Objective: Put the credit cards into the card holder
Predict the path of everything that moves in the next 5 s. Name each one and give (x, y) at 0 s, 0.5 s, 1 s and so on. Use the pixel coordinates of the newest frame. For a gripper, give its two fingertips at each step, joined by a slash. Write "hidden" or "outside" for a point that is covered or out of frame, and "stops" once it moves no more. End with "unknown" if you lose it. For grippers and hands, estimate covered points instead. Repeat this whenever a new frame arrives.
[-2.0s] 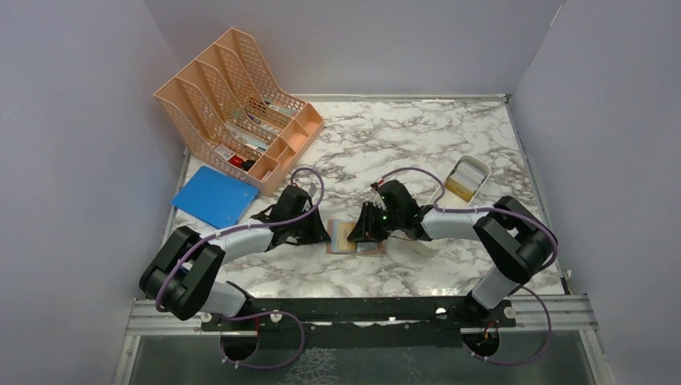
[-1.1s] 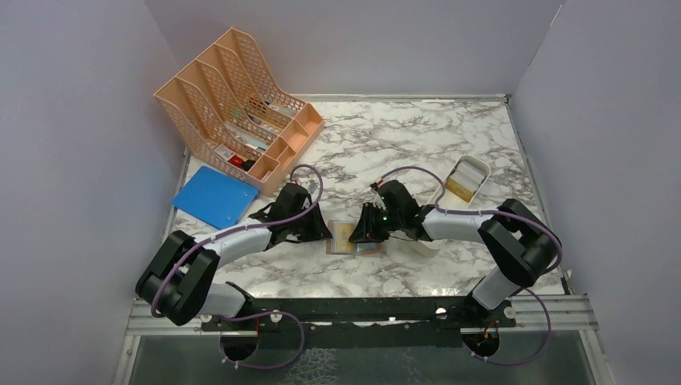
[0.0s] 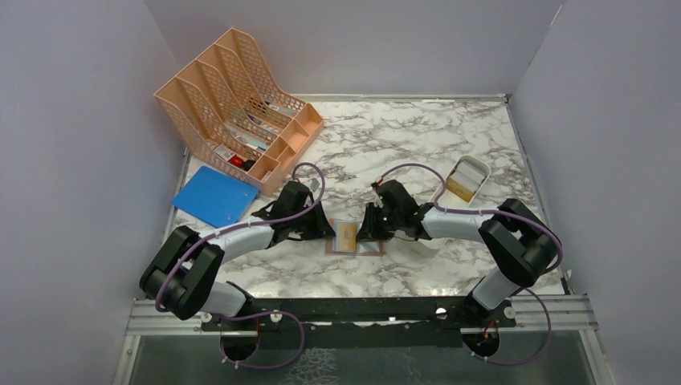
robot's left gripper: (333, 234)/(335, 234) (332, 235)/(334, 234) (330, 236)/(335, 235) (325, 237)/(338, 235) (329, 237)/(343, 234) (334, 236)/(346, 234) (339, 239)/(345, 238) (344, 236)/(346, 235) (348, 235)/(348, 235) (345, 238)/(345, 238) (343, 240)/(343, 240)
robot's right gripper: (357, 238)/(359, 238) (357, 238)/(358, 238) (356, 238)/(358, 238) (356, 238)/(357, 238) (359, 239)/(359, 239) (364, 241)/(365, 241) (363, 240)/(364, 240) (363, 240)/(364, 240) (362, 240)/(365, 240) (355, 231)/(366, 233) (345, 231)/(359, 235)

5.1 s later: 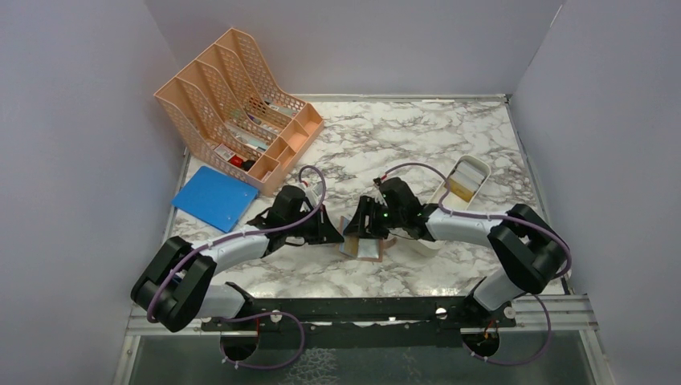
robot's right gripper: (344, 232)/(358, 236) (345, 233)/(356, 236) (351, 234)/(359, 235) (356, 236)/(362, 236) (354, 235)/(359, 236) (353, 235)/(358, 235) (353, 235)/(357, 235) (352, 234)/(358, 235) (359, 232)/(372, 233) (364, 234)/(371, 235) (359, 236)/(365, 237)

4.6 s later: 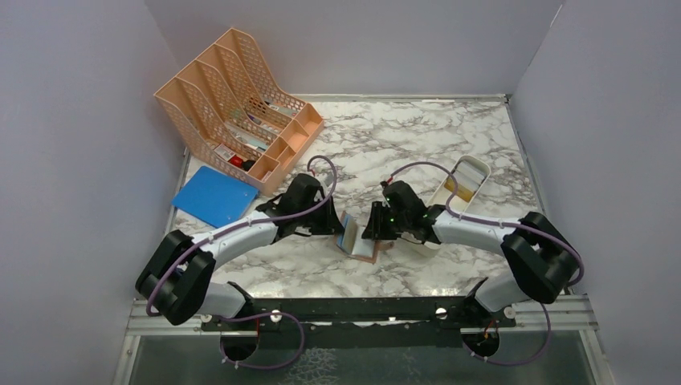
gold credit card: (350, 235) hidden hidden hidden hidden (359, 235) (364, 246) (362, 250) stops
robot's right gripper: (363, 236)/(370, 237) (358, 236)/(364, 236) (351, 231)/(358, 231) (357, 225)/(369, 225) (347, 218)/(360, 222) (355, 216)/(370, 218) (384, 186)/(402, 181) (438, 168)/(457, 162) (450, 186)/(466, 175) (459, 188)/(472, 178) (462, 185)/(471, 179)

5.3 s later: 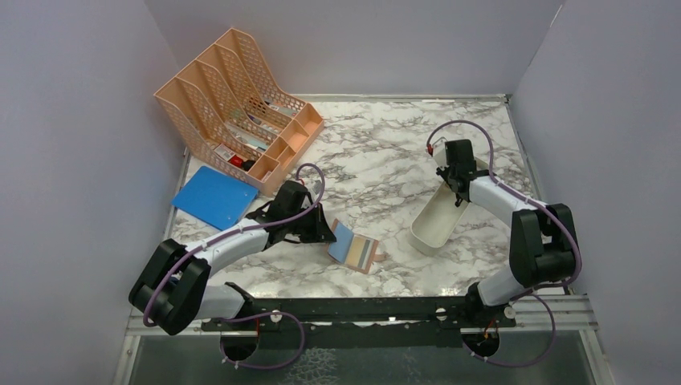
gold credit card: hidden hidden hidden (428, 165) (404, 190) (374, 217) (359, 234) (357, 242) (355, 245) stops
robot's right gripper: (464, 184)/(470, 180) (468, 181)/(468, 181) (461, 172)/(461, 172) (437, 165)/(437, 165) (407, 195)/(407, 195) (375, 219)/(375, 219) (360, 235)/(360, 235) (360, 239)/(360, 239) (355, 244)/(355, 244) stops

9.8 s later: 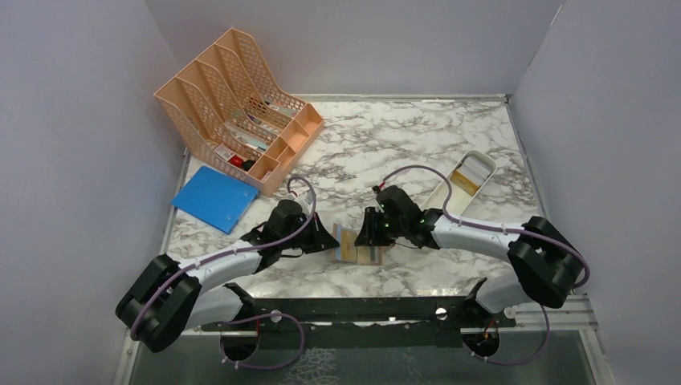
gold credit card: (349, 246) (348, 244) (348, 242) (347, 242) hidden hidden hidden (362, 248) stops
robot's right gripper: (356, 243)/(361, 244) (357, 246)/(360, 246) (353, 244)/(357, 244) (352, 244)/(355, 244) (348, 245)/(351, 245) (349, 244)/(355, 244) (359, 238)/(369, 237) (367, 211)/(380, 208) (390, 188)/(405, 179) (445, 167)/(460, 160) (457, 179)/(471, 170)

